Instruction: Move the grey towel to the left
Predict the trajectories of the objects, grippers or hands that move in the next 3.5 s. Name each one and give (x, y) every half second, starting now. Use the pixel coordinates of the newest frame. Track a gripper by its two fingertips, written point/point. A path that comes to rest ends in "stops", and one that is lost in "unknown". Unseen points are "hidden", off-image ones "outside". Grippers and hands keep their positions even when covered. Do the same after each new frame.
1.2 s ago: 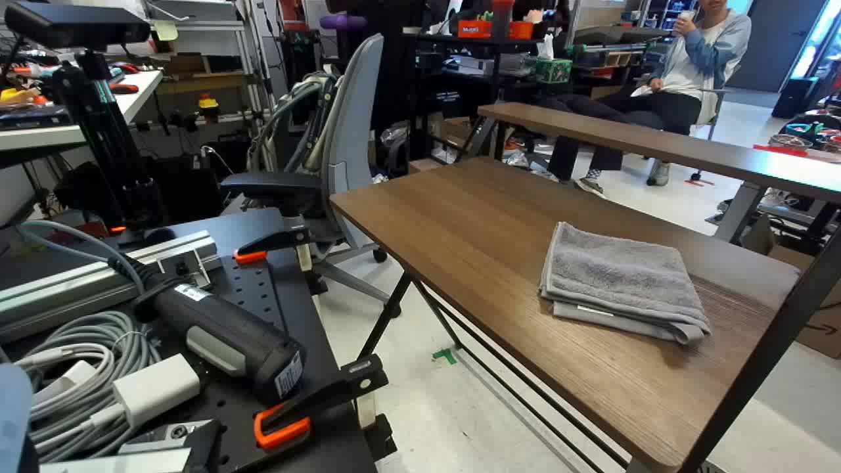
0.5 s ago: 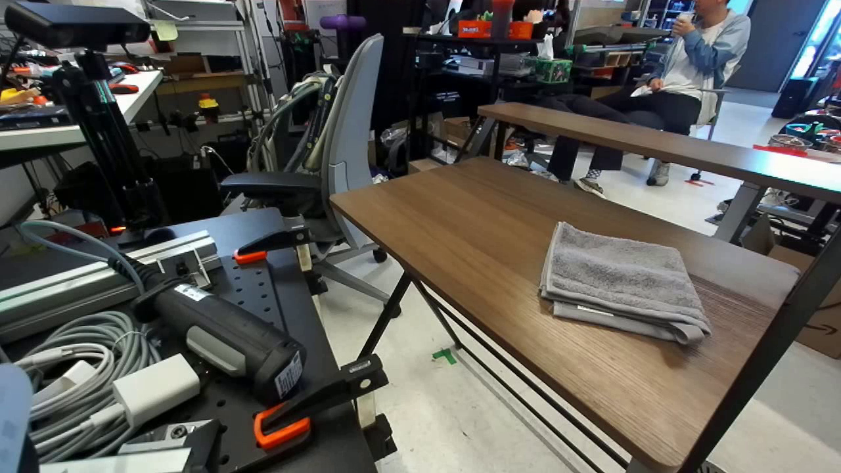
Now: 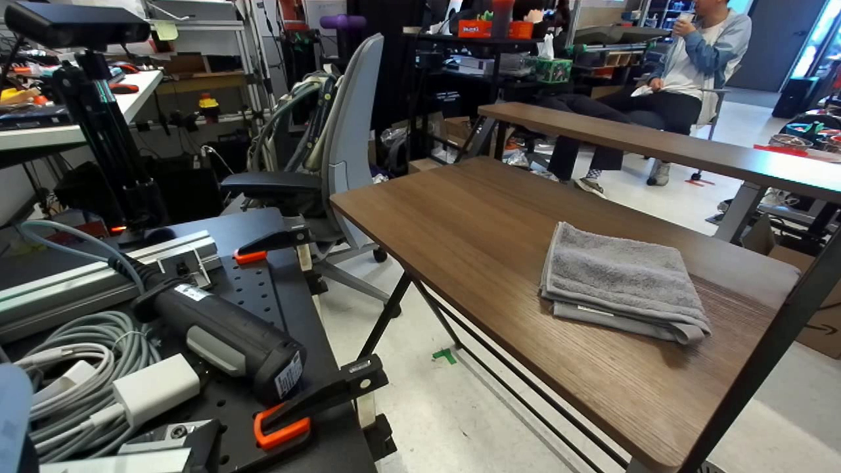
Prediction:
grey folded towel: (620, 280) (620, 280) (620, 280) (620, 280) (620, 280) (616, 277) (603, 269) (560, 242)
gripper: outside (597, 116)/(581, 89) (593, 195)/(596, 164) (617, 235)/(630, 207) (625, 268)/(645, 242) (604, 270)/(625, 249) (585, 260)/(601, 244) (544, 236)/(556, 223)

